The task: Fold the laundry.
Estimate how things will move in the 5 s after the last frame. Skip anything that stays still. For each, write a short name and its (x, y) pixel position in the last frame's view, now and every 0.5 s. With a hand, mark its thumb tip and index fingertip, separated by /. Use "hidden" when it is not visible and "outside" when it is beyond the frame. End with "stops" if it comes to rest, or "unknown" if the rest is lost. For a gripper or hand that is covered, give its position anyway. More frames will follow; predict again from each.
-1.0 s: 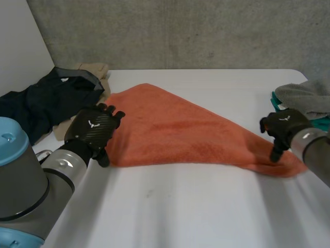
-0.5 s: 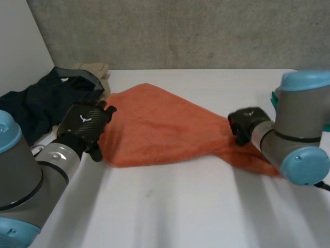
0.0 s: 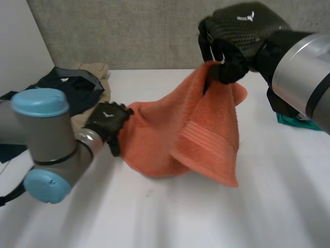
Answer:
orange towel: (185, 132) (183, 134) (179, 131) (178, 147) (178, 147) (176, 148) (178, 149) (188, 148) (188, 114) (183, 58) (213, 70)
left black robot hand: (116, 153)/(130, 112) (157, 158)/(168, 137) (128, 122)/(130, 104) (114, 148)/(122, 113) (81, 168)/(96, 133) (90, 171)/(99, 156) (94, 161)/(99, 155) (97, 159)/(101, 152) outside outside (25, 31)/(22, 24)
right black robot hand: (214, 72)/(209, 63) (193, 64)/(190, 55) (241, 91)/(236, 74) (237, 137)/(229, 101) (234, 171)/(227, 139) (229, 154)/(226, 138) (250, 147)/(245, 135) (264, 169)/(255, 147) outside outside (325, 28)/(324, 13)

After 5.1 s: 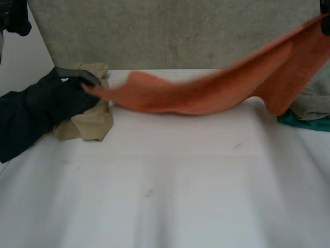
orange towel: (224, 82) (235, 115) (202, 78) (197, 113) (175, 152) (174, 152) (171, 152) (169, 153) (171, 147) (182, 114) (185, 80)
left black robot hand: (25, 31)/(22, 24) (67, 106)/(83, 57) (141, 138)/(148, 96) (106, 112)/(113, 93) (102, 147)/(109, 136) (90, 159)/(97, 143) (76, 166)/(81, 149) (75, 160)/(82, 138) (65, 150)/(69, 138) (15, 58)/(15, 46) (46, 22)/(48, 17)
right black robot hand: (325, 28)/(324, 13) (312, 82)/(308, 73) outside (290, 82)/(284, 74) (267, 149)/(259, 139) (269, 152)/(261, 139) (273, 149)/(266, 137) (279, 148)/(272, 136) (278, 149)/(271, 136) outside outside

